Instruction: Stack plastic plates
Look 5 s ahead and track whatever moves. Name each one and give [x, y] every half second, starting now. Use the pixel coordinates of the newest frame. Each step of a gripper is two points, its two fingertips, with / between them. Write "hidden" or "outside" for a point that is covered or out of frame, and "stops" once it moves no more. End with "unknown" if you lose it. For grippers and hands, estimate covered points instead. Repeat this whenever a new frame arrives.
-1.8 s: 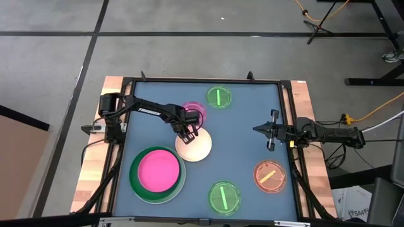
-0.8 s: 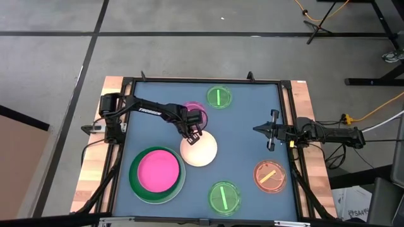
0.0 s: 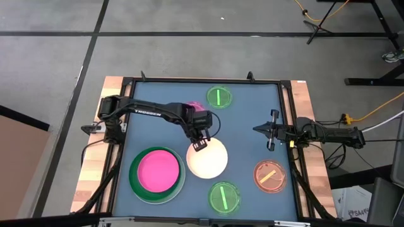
cream plastic plate: [207, 158] [191, 170] [181, 169] [170, 167] [162, 168] [159, 170] stops
robot's left gripper: [199, 141]/[200, 141] [186, 150]/[186, 150] [169, 147]/[170, 147] [156, 149]/[156, 149] [152, 154]/[152, 155] [147, 156]/[147, 156] [147, 155]/[147, 155] [146, 155]/[147, 156] [146, 154]/[148, 156] stops

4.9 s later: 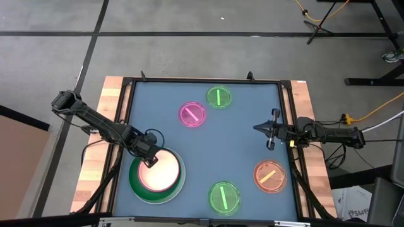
robot's left gripper: [148, 155]/[150, 158] [152, 157]/[154, 159] [165, 155]/[166, 158] [174, 149]/[175, 151] stops
robot's right gripper: [254, 128]/[254, 127] [255, 129]/[256, 122] [254, 121]/[256, 114] [242, 119]/[243, 112] [232, 113]/[232, 107] [230, 110]/[230, 103] [226, 107]/[226, 101] [219, 105]/[218, 99] [221, 108]/[219, 102] stops

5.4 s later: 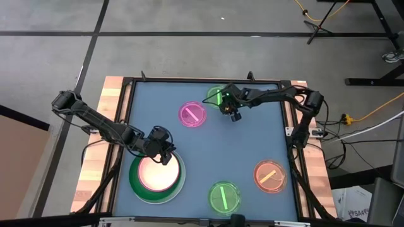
translucent green plate: [219, 97] [219, 97] [219, 97] [219, 97] [219, 97] [220, 96] [217, 99] [210, 114] [203, 128] [201, 133] [200, 138]
robot's left gripper: [175, 146]/[176, 148] [175, 146]/[176, 148] [175, 146]/[176, 148] [175, 146]/[176, 148] [175, 146]/[176, 148] [175, 146]/[177, 149] [175, 146]/[177, 148] [176, 146]/[178, 149] [184, 145]/[185, 147] [187, 135]/[189, 136] [182, 133]/[184, 133]
robot's right gripper: [224, 109]/[222, 104] [224, 108]/[222, 103] [224, 107]/[223, 106] [224, 106]/[224, 106] [224, 106]/[224, 106] [225, 105]/[225, 105] [222, 106]/[222, 106] [217, 120]/[217, 120] [213, 135]/[213, 135] [214, 145]/[214, 145] [214, 148]/[214, 148]

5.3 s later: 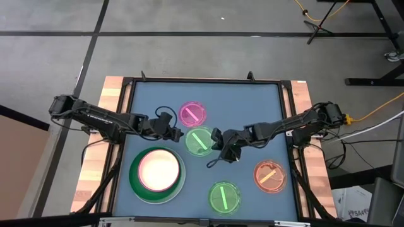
translucent green plate: [199, 141] [198, 140] [197, 139] [197, 139] [197, 139] [197, 140] [196, 145] [188, 157] [170, 164] [159, 169] [159, 169]
robot's left gripper: [182, 134]/[184, 134] [182, 135]/[184, 135] [182, 136]/[184, 136] [182, 136]/[184, 136] [183, 136]/[183, 136] [183, 136]/[183, 136] [183, 137]/[183, 137] [178, 151]/[178, 151] [159, 159]/[159, 159] [153, 154]/[153, 154] [152, 155]/[152, 155]
robot's right gripper: [212, 148]/[212, 148] [210, 147]/[210, 147] [210, 146]/[210, 146] [210, 146]/[210, 146] [210, 146]/[210, 146] [210, 149]/[209, 147] [211, 150]/[209, 149] [220, 146]/[219, 144] stops

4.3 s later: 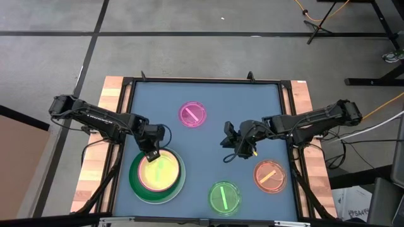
robot's right gripper: [222, 146]/[220, 144] [222, 146]/[220, 144] [222, 146]/[220, 144] [222, 146]/[220, 144] [222, 146]/[220, 144] [222, 146]/[220, 144] [230, 148]/[228, 146] [248, 160]/[246, 158] [261, 153]/[259, 150] [267, 153]/[265, 150] [264, 159]/[262, 156]

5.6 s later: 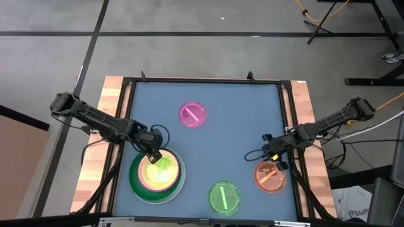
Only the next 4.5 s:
translucent orange plate: [270, 176] [270, 176] [271, 175] [270, 175] [265, 175] [260, 174] [251, 165] [238, 143] [234, 131] [234, 130]
robot's left gripper: [154, 151]/[156, 154] [154, 151]/[156, 154] [155, 151]/[157, 154] [155, 151]/[157, 154] [157, 152]/[159, 154] [164, 154]/[165, 156] [179, 148]/[180, 150] [186, 132]/[188, 134] [199, 125]/[201, 127] [216, 127]/[218, 131]
robot's right gripper: [263, 161]/[262, 159] [265, 163]/[264, 161] [267, 163]/[266, 161] [266, 163]/[265, 162] [265, 163]/[265, 163] [259, 163]/[259, 163] [247, 152]/[247, 152] [243, 131]/[243, 131] [246, 123]/[246, 123] [247, 121]/[247, 121]

